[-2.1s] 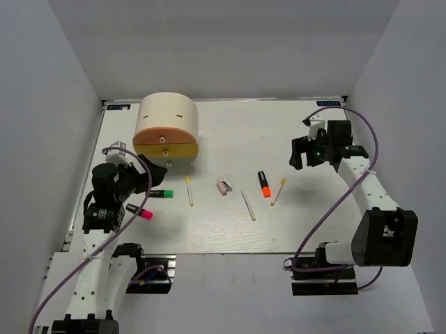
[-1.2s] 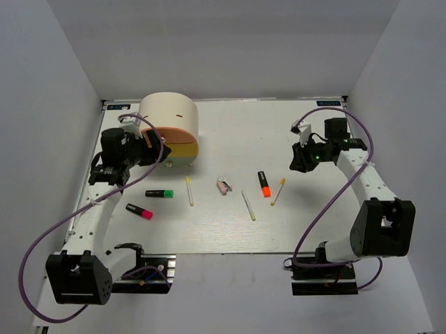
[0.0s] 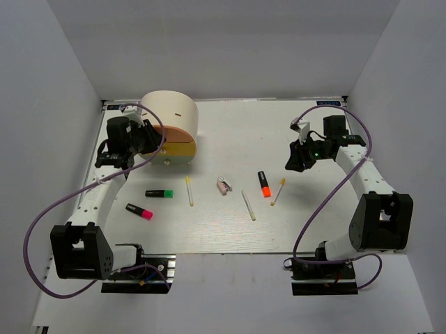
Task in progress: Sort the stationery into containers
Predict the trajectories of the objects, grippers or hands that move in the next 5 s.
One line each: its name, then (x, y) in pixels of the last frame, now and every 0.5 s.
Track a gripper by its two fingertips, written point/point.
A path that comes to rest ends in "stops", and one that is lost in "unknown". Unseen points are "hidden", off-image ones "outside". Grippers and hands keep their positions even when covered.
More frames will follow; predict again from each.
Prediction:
orange highlighter: (264, 184) (264, 184) (264, 184) (264, 184) (259, 175) (221, 114) (176, 123) (167, 125) hidden hidden hidden
orange half-round drawer: (165, 132) (163, 139) (162, 142) stops
robot's left gripper: (159, 139)/(164, 138) (159, 152)/(164, 151) (153, 161)/(171, 158) (143, 175)/(162, 169) (143, 199)/(157, 182) (144, 219)/(154, 198) (142, 221)/(151, 199) (142, 223)/(151, 201) (142, 224)/(150, 202) (140, 223)/(147, 205) (140, 223)/(146, 210)
robot's right gripper: (285, 167)/(290, 163) (281, 174)/(289, 167) (266, 183)/(277, 176) (260, 184)/(270, 178) (258, 178)/(262, 175) (218, 112)/(220, 106) (170, 126)/(170, 120) (163, 127)/(163, 121) (162, 136)/(162, 122) (171, 131)/(171, 121) (218, 123)/(222, 113)

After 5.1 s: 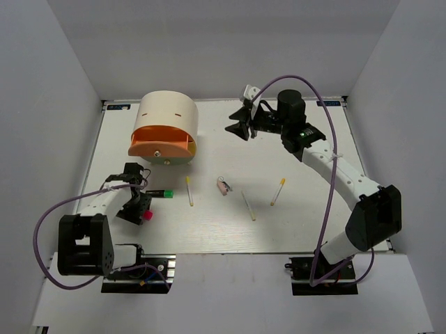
pink highlighter: (139, 212) (140, 205) (143, 164) (145, 125) (146, 104) (150, 112) (159, 124) (175, 142) stops
robot's left gripper: (140, 223)/(146, 210) (142, 216)/(145, 210) (144, 169)/(147, 162) (154, 128)/(159, 124) (145, 112)/(152, 113) (148, 121)/(155, 123) (150, 125)/(158, 127) (149, 127)/(161, 130) (148, 131)/(149, 131) (157, 196)/(164, 184) (161, 213)/(163, 195)
robot's right gripper: (224, 128)/(228, 117) (239, 136)/(244, 125) (250, 140)/(254, 133) (253, 145)/(258, 137) (255, 147)/(260, 139) (255, 148)/(260, 140) (256, 148)/(261, 139) (256, 149)/(261, 140) (256, 149)/(260, 142) (250, 164)/(251, 158) (250, 165)/(251, 159)

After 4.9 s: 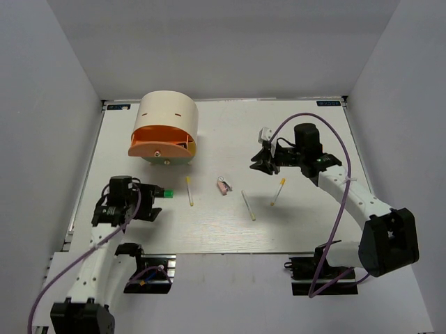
green highlighter: (160, 193) (160, 193) (160, 193) (159, 194) (159, 198) (159, 184) (158, 145) (147, 113) (149, 115) (152, 122) (155, 123)
robot's left gripper: (160, 208)/(162, 189) (160, 200)/(161, 183) (161, 205)/(162, 189) (162, 204)/(163, 189) (162, 205)/(163, 198) (162, 186)/(164, 180) (157, 137)/(162, 135) (152, 118)/(154, 111) (153, 122)/(156, 115) (155, 129)/(159, 123) (158, 130)/(162, 124)

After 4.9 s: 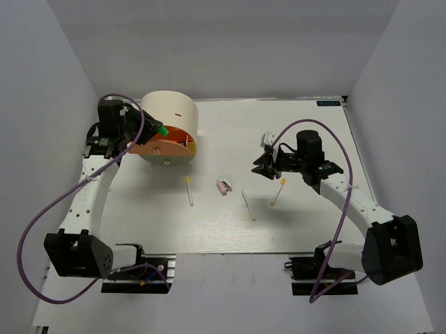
green highlighter: (155, 123) (155, 126) (151, 138) (151, 140) hidden hidden hidden hidden hidden hidden hidden
orange half-round drawer: (162, 141) (162, 141) (162, 141) (162, 141) (162, 141) (162, 141) (162, 138) (163, 135) stops
robot's left gripper: (157, 129)/(161, 124) (157, 129)/(163, 120) (155, 130)/(163, 118) (158, 123)/(159, 123) (159, 157)/(170, 157) (150, 158)/(169, 155) (149, 146)/(169, 143) (149, 141)/(169, 138) (151, 142)/(171, 138) (152, 141)/(172, 136) (155, 155)/(174, 150)

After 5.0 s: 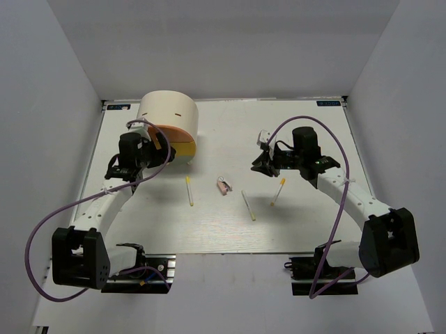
yellow drawer: (164, 147) (164, 147) (164, 147) (164, 147) (163, 149) (161, 155) stops
robot's left gripper: (155, 155)/(174, 150) (160, 153)/(172, 151) (160, 151)/(170, 149) (162, 152)/(169, 151) (162, 156)/(167, 155) (160, 167)/(165, 166) (148, 172)/(168, 168) (137, 186)/(155, 174) (137, 192)/(154, 179) (141, 195)/(157, 181) (141, 195)/(157, 181)
robot's right gripper: (251, 168)/(252, 164) (251, 168)/(252, 164) (251, 168)/(252, 164) (252, 170)/(253, 166) (252, 171)/(253, 167) (251, 175)/(252, 167) (236, 185)/(239, 175) (220, 188)/(226, 179) (218, 186)/(224, 181) (225, 185)/(225, 185) (215, 184)/(226, 170)

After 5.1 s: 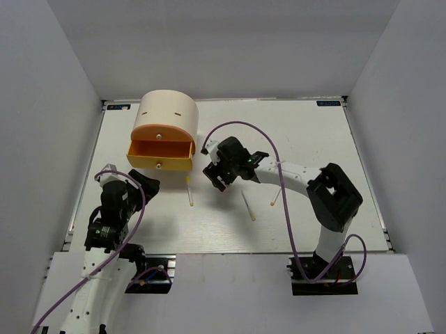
small pink stapler: (222, 182) hidden (213, 159) (182, 151) (174, 150) hidden (181, 154) (181, 153) (182, 152) hidden hidden
robot's left gripper: (141, 195)/(157, 181) (141, 196)/(157, 182) (145, 198)/(160, 185) (146, 199)/(161, 185) (147, 199)/(161, 186) (154, 187)/(159, 183) (151, 178)/(165, 174) (152, 165)/(166, 163) (153, 160)/(168, 157) (155, 157)/(169, 153) (156, 154)/(169, 150)
robot's right gripper: (214, 185)/(225, 171) (222, 185)/(226, 179) (216, 167)/(220, 160) (184, 154)/(186, 146) (175, 155)/(180, 139) (179, 140)/(179, 140) (223, 159)/(230, 149) (245, 161)/(253, 153) (249, 162)/(257, 154) (254, 163)/(262, 156) (256, 162)/(264, 155)

